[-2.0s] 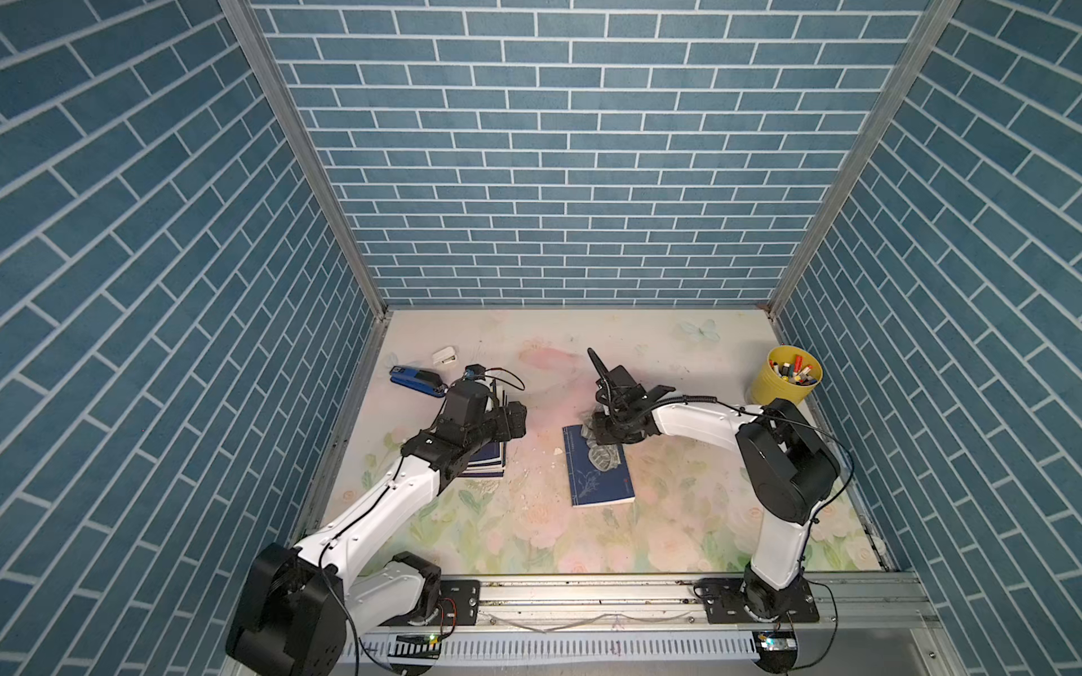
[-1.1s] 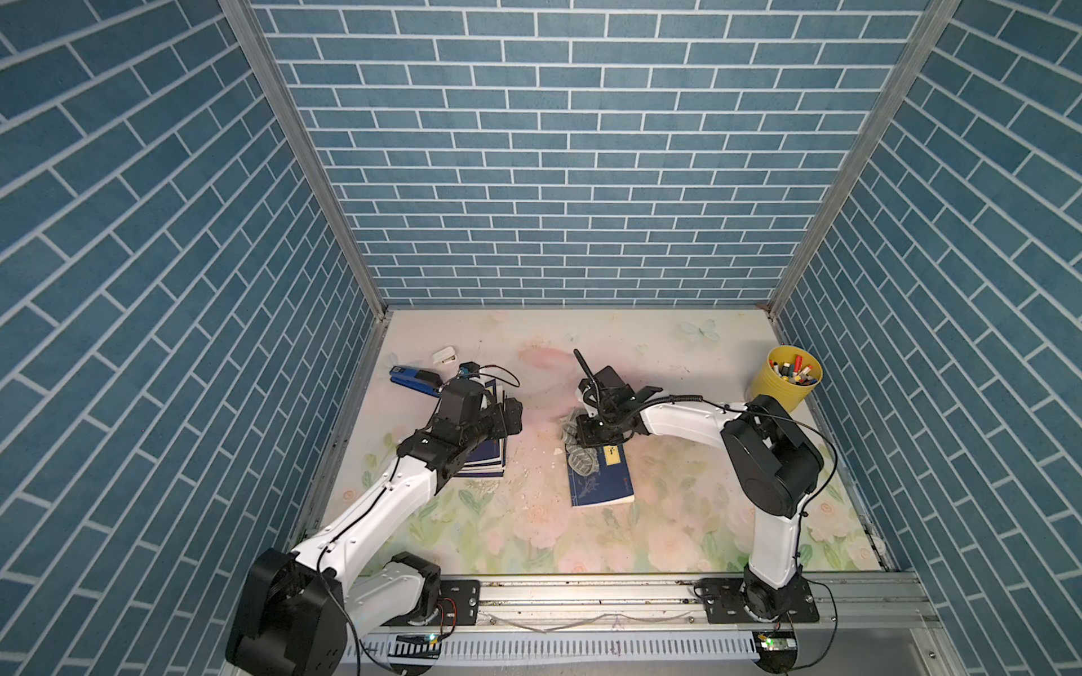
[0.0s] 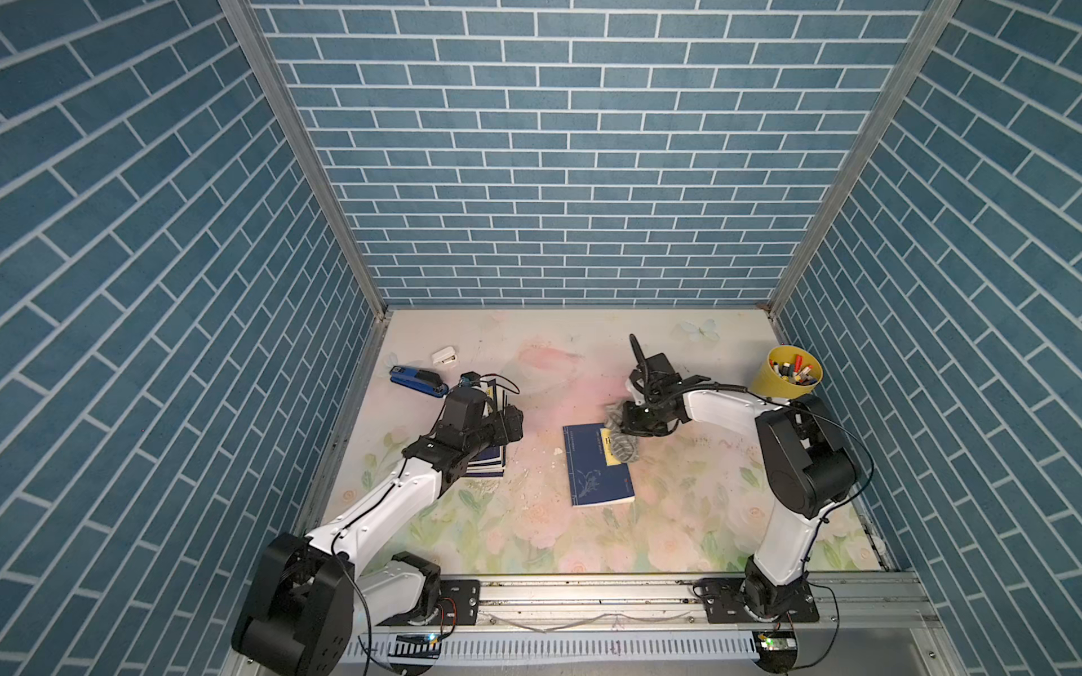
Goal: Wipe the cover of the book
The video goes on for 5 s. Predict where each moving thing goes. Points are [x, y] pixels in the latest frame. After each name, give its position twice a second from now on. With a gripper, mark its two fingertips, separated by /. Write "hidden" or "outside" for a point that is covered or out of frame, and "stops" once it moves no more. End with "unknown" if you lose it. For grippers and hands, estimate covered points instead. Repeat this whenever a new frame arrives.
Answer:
blue book with yellow label: [597, 461] [597, 461] [597, 461] [597, 461] [597, 461] [597, 463] [595, 463] [597, 453] [603, 445] [601, 443] [583, 406]
grey cloth: [620, 434] [674, 436] stops
robot's left gripper: [485, 422]/[521, 415] [490, 423]/[525, 417] [512, 435]/[547, 434] [529, 468]/[562, 468] [543, 471]/[572, 470] [567, 476]/[586, 474] [568, 475]/[582, 472] [570, 459]/[582, 454] [587, 446]/[598, 441] [592, 444]/[595, 443] [562, 407]/[566, 406]
robot's right gripper: [621, 431]/[625, 431] [671, 432]/[687, 434] [650, 417]/[680, 414] [626, 466]/[648, 461] [622, 476]/[635, 474] [611, 471]/[623, 470] [611, 472]/[622, 471] [610, 465]/[623, 465] [610, 461]/[623, 462] [607, 459]/[620, 460] [612, 448]/[634, 447]

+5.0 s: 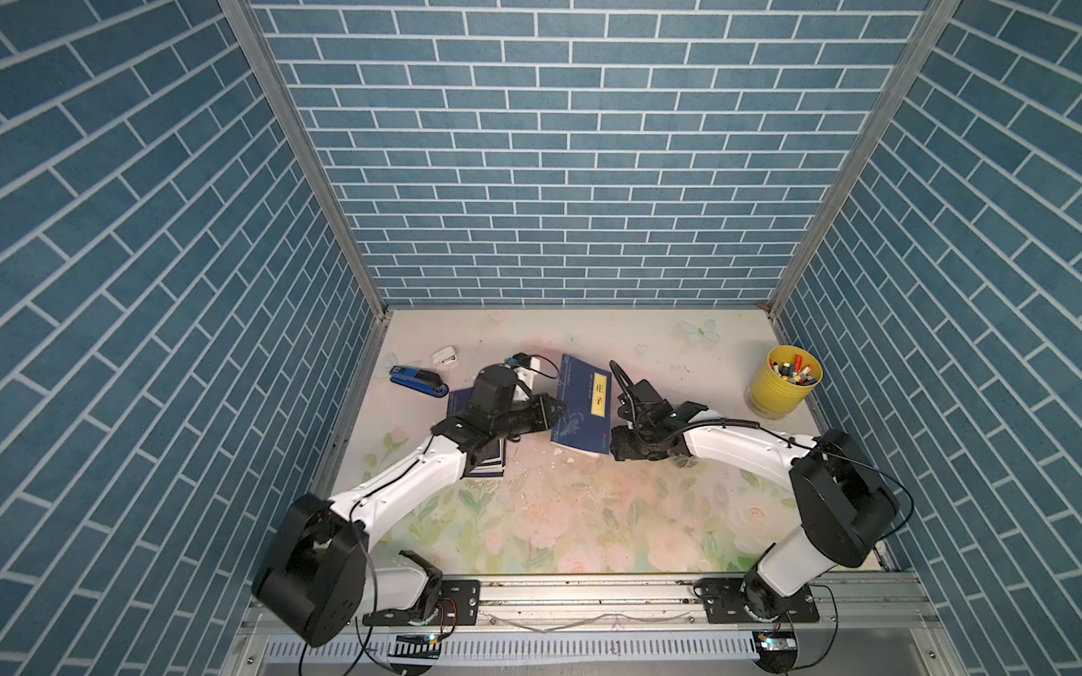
blue book with yellow label: [583, 406] [504, 394] [477, 403] [477, 414] stops
robot's left gripper: [562, 407]/[566, 406] [480, 393]/[483, 392] [454, 407]/[457, 405] [449, 423]/[453, 421] [452, 425]/[456, 423] [434, 430]/[454, 423] [412, 400]/[448, 387] stops
robot's right gripper: [612, 448]/[634, 447] [620, 433]/[643, 432] [614, 433]/[637, 432] [607, 434]/[631, 433] [608, 432]/[632, 431] [612, 432]/[636, 430] [641, 400]/[668, 398] [723, 386]/[753, 392] [740, 400]/[769, 409] [734, 396]/[765, 404] [721, 396]/[760, 403]

